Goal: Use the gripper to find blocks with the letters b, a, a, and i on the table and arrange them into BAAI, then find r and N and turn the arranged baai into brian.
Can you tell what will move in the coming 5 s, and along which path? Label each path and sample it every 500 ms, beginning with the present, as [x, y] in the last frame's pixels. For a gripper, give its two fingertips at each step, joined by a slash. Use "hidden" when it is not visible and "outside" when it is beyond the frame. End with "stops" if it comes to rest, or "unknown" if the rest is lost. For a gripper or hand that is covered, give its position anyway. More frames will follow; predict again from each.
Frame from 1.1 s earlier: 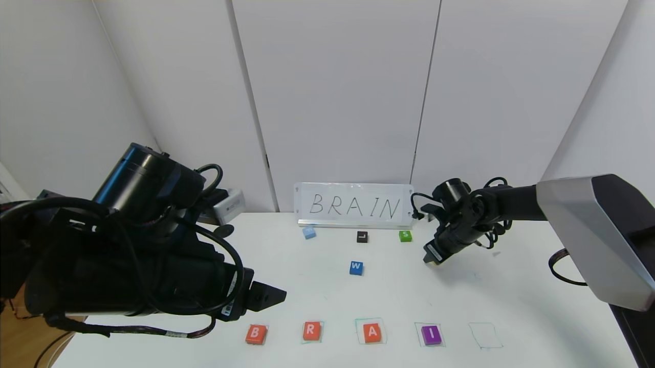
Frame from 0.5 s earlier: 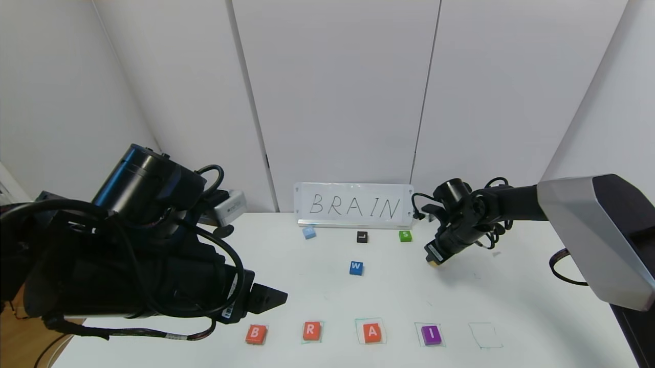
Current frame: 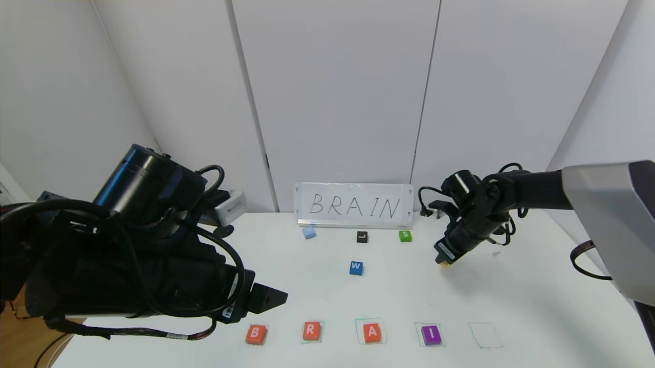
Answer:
yellow letter N block: [446, 261] [461, 263] [473, 279] [485, 297] [489, 315] [491, 325] [491, 328] [489, 330] stops
robot's left gripper: [227, 283]/[283, 298] [227, 283]/[283, 299] [226, 282]/[282, 299] [224, 284]/[280, 302] [226, 289]/[282, 309] [229, 292]/[284, 316] [234, 295]/[289, 321] [236, 298]/[290, 326] [238, 301]/[292, 330] stops
robot's right gripper: [439, 263]/[447, 258] [456, 266]/[460, 258] [475, 284]/[475, 272] [486, 308]/[483, 294] [495, 331]/[490, 315] [495, 338]/[489, 321] [497, 342]/[490, 326] [492, 345]/[486, 329] [491, 346]/[486, 331] [491, 348]/[484, 329] [496, 358]/[481, 318]

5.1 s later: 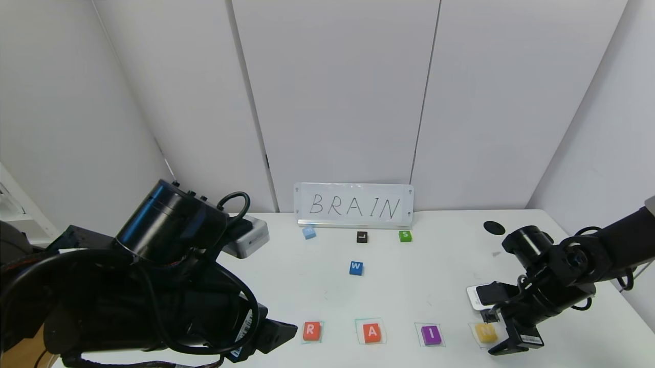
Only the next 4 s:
robot's left gripper: [239, 303]/[292, 332] [238, 300]/[291, 329] [231, 292]/[286, 321] [224, 271]/[280, 293] [191, 251]/[253, 264] [104, 259]/[181, 263] outside/[68, 266] outside outside
robot's right gripper: [496, 359]/[481, 316] [490, 355]/[479, 306] [475, 322]/[486, 290] [484, 267]/[527, 263] [510, 239]/[567, 241] [579, 216]/[647, 214] outside outside outside

